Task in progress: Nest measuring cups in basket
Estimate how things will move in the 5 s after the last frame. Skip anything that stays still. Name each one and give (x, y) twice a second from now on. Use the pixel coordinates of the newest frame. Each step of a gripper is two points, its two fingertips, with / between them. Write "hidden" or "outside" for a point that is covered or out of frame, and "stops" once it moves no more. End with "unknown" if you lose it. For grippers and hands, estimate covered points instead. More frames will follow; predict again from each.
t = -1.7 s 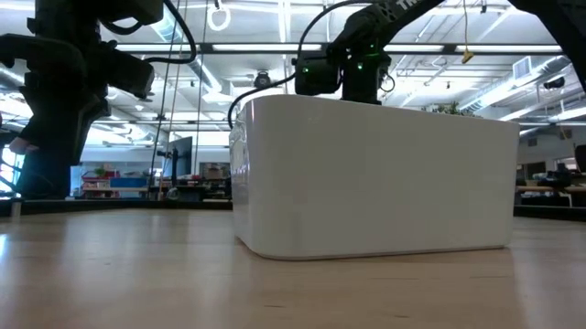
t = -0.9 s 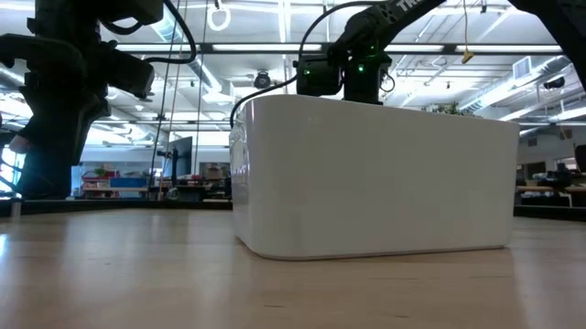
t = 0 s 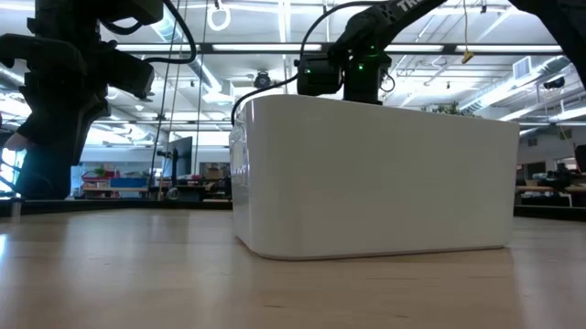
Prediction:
robot's left gripper: (70, 166)/(65, 164) (70, 166)/(65, 164) (70, 166)/(65, 164) (70, 166)/(65, 164) (70, 166)/(65, 164) (63, 166)/(58, 165) (53, 164)/(48, 164) (104, 99)/(104, 99) (146, 62)/(146, 61) stops
robot's right gripper: (354, 194)/(364, 192) (356, 193)/(362, 193) (356, 193)/(362, 193) (356, 193)/(361, 193) (345, 186)/(353, 188) (342, 186)/(353, 188) (339, 176)/(345, 182) (369, 152)/(369, 152) (374, 139)/(376, 141) (343, 157)/(337, 157) (337, 185)/(325, 180)

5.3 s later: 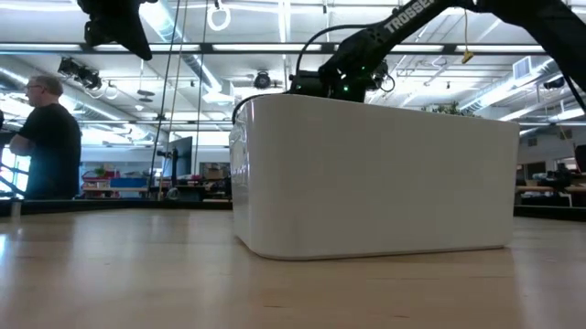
robot's left gripper: (149, 60)/(149, 59) (149, 60)/(150, 59) (150, 59)/(151, 59) (150, 59)/(151, 59) (147, 58)/(148, 57) (146, 58)/(146, 57) (136, 59)/(136, 58) (131, 57)/(131, 56) stops
robot's right gripper: (341, 199)/(327, 194) (337, 201)/(325, 197) (344, 219)/(337, 217) (324, 203)/(320, 201) (283, 148)/(283, 148) (258, 106)/(261, 111) (234, 81)/(237, 89) (225, 102)/(226, 111) (239, 152)/(242, 161) (249, 171)/(252, 180) (249, 167)/(257, 188)

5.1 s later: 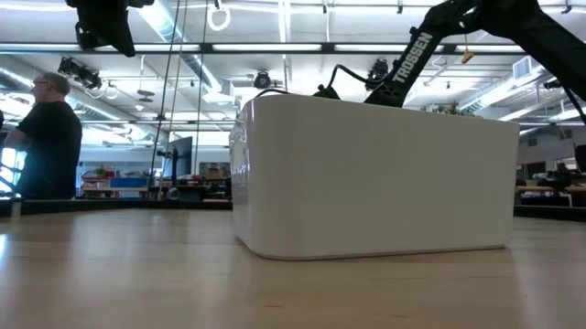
robot's left gripper: (131, 56)/(131, 56) (131, 57)/(131, 56) (131, 56)/(131, 56) (128, 55)/(128, 54) (128, 55)/(128, 54) (128, 55)/(128, 54) (131, 55)/(131, 54) (140, 51)/(141, 50) stops
robot's right gripper: (250, 164)/(258, 185) (250, 149)/(255, 170) (257, 173)/(265, 192) (265, 168)/(271, 186) (275, 119)/(276, 135) (314, 67)/(313, 73) (368, 124)/(368, 126) (388, 131)/(387, 131) (405, 180)/(399, 181) (406, 184)/(397, 187) (402, 189)/(384, 188)

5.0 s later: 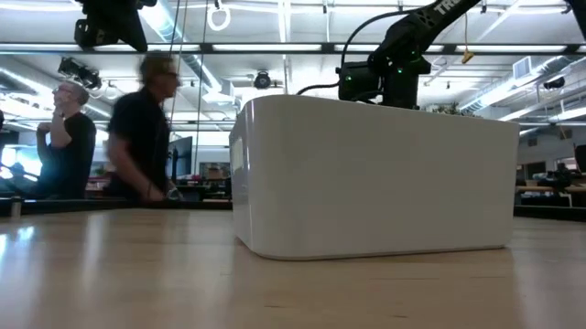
dark measuring cup: hidden hidden hidden hidden hidden hidden (299, 106) (275, 142) (258, 166) hidden hidden
robot's left gripper: (144, 52)/(144, 51) (148, 49)/(148, 48) (148, 49)/(149, 48) (150, 48)/(150, 47) (149, 48)/(150, 47) (134, 58)/(135, 57) (139, 65)/(139, 64) stops
robot's right gripper: (402, 189)/(384, 188) (415, 202)/(396, 200) (406, 201)/(388, 200) (405, 224)/(389, 222) (390, 220)/(389, 219) (370, 163)/(370, 163) (307, 97)/(308, 98) (274, 145)/(275, 146) (272, 147)/(273, 147) (286, 157)/(287, 157) (282, 156)/(288, 158)

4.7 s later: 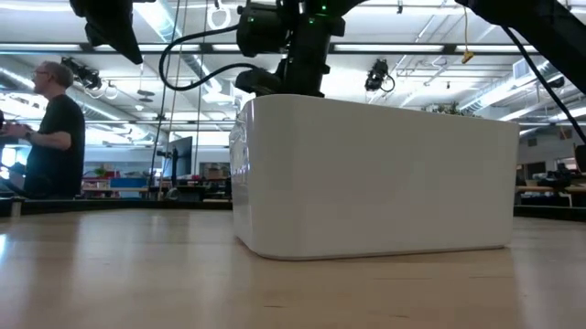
robot's left gripper: (139, 64)/(140, 63) (139, 64)/(139, 64) (139, 64)/(139, 64) (142, 68)/(142, 67) (184, 103)/(184, 103) (211, 110)/(210, 110) (226, 112)/(225, 112) (234, 125)/(231, 125) (234, 124)/(230, 125) (242, 119)/(238, 120) (257, 110)/(253, 111)
robot's right gripper: (284, 157)/(286, 157) (281, 157)/(288, 159) (273, 130)/(278, 136) (346, 135)/(346, 136) (363, 94)/(363, 94) (387, 27)/(388, 28) (409, 17)/(409, 17) (409, 19)/(409, 20) (377, 6)/(377, 7) outside (404, 33)/(403, 34)

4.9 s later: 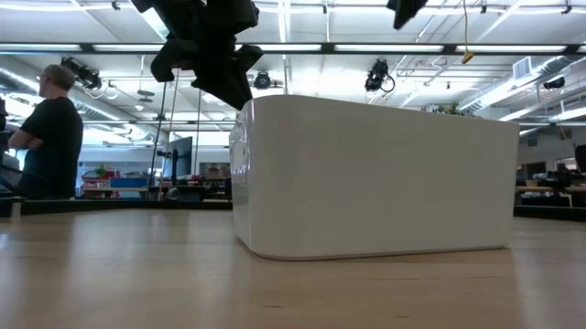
robot's left gripper: (253, 113)/(249, 114) (264, 105)/(261, 106) (262, 107)/(259, 107) (261, 107)/(258, 108) (261, 106)/(257, 107) (256, 143)/(251, 144) (274, 134)/(269, 135) (272, 136)/(267, 138) (272, 133)/(268, 134) (280, 131)/(261, 133) (295, 114)/(264, 110)
robot's right gripper: (399, 21)/(398, 22) (405, 63)/(403, 64) (388, 60)/(387, 61) (380, 57)/(379, 58) (379, 57)/(378, 58) (372, 54)/(371, 55) (331, 30)/(331, 31) outside outside stops

